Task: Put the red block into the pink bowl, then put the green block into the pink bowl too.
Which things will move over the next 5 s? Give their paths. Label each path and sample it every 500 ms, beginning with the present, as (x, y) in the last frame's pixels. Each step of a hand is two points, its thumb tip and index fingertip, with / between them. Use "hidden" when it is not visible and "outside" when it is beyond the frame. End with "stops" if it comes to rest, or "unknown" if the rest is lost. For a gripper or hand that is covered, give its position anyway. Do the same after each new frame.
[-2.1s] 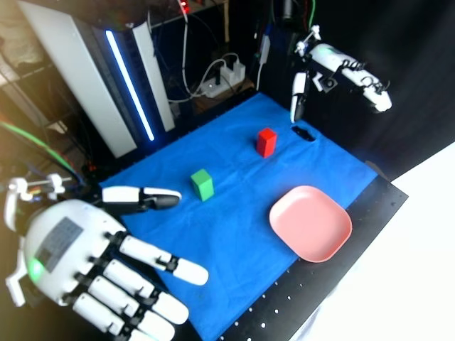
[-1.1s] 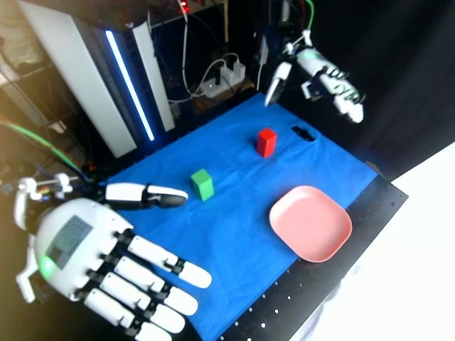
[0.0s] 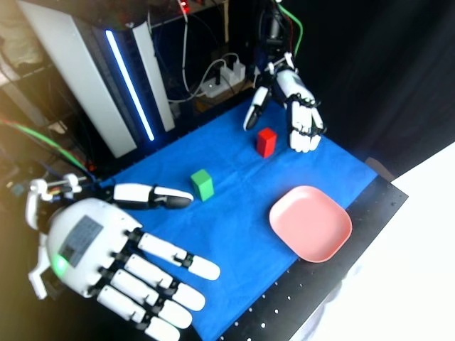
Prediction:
red block: (267, 142) (267, 142) (264, 142) (261, 140) (284, 141) (310, 146) (323, 159) (333, 165) (341, 173) (349, 185) (345, 199)
left hand: (192, 200)/(218, 274) (193, 200)/(219, 275) (193, 200)/(220, 277) (194, 199)/(220, 275) (196, 198)/(223, 274) (199, 200)/(227, 275) (200, 197)/(227, 276) (204, 192)/(234, 266) (209, 187)/(243, 254) (218, 169)/(260, 233) (221, 164)/(267, 223)
right hand: (246, 129)/(297, 151) (250, 138)/(285, 158) (253, 141)/(273, 152) (252, 139)/(268, 149) (274, 141)/(294, 151) (297, 147)/(320, 157) (309, 158)/(333, 170) (317, 166)/(346, 179) (322, 173)/(355, 188) (330, 185)/(363, 201) (329, 196)/(356, 214)

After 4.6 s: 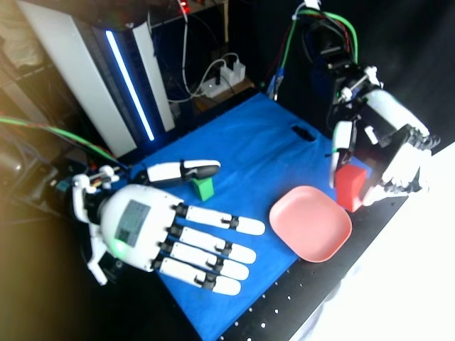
red block: (350, 188) (343, 202) (338, 208) (332, 217) (329, 223) stops
left hand: (220, 166)/(264, 229) (222, 164)/(267, 221) (223, 164)/(269, 219) (223, 164)/(269, 220) (221, 167)/(267, 221) (206, 151)/(251, 205) (201, 153)/(242, 200) (196, 169)/(228, 202) (192, 177)/(219, 199) (188, 180)/(213, 193) (183, 185)/(208, 200)
right hand: (332, 187)/(365, 203) (328, 198)/(354, 217) (325, 204)/(347, 224) (321, 201)/(366, 230) (317, 179)/(388, 214) (322, 165)/(376, 190) (321, 162)/(371, 184) (322, 157)/(374, 178) stops

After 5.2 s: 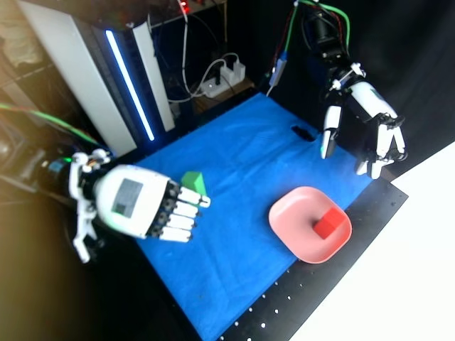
green block: (194, 189) (198, 209) (216, 225) (230, 235) (248, 249) (277, 249) (298, 246) (306, 265) (320, 252) (319, 241) (318, 241)
left hand: (183, 187)/(208, 203) (186, 206)/(214, 225) (202, 222)/(231, 244) (215, 232)/(247, 256) (231, 246)/(267, 273) (263, 249)/(298, 270) (286, 245)/(318, 262) (293, 262)/(326, 282) (307, 248)/(339, 264) (308, 235)/(340, 248) (307, 233)/(340, 248)
right hand: (323, 158)/(374, 178) (321, 158)/(373, 180) (305, 158)/(351, 182) (293, 151)/(335, 173) (288, 144)/(329, 164) (284, 142)/(325, 161) (280, 143)/(317, 162) (278, 141)/(315, 157) (276, 141)/(313, 157) (270, 136)/(305, 154) (262, 131)/(298, 152)

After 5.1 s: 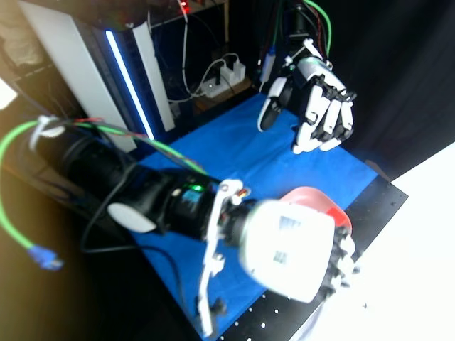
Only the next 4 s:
green block: (318, 241) (313, 234) stops
left hand: (307, 234)/(341, 248) (302, 224)/(335, 235) (299, 220)/(350, 240) (298, 215)/(364, 241) (299, 196)/(367, 215) (306, 176)/(376, 189) (292, 163)/(372, 173) (252, 162)/(330, 176) (218, 166)/(286, 187)
right hand: (260, 130)/(296, 151) (259, 129)/(296, 151) (259, 129)/(295, 151) (263, 134)/(299, 155) (277, 139)/(313, 158) (297, 135)/(338, 150) (318, 118)/(370, 128) (321, 106)/(383, 110) (319, 100)/(390, 97)

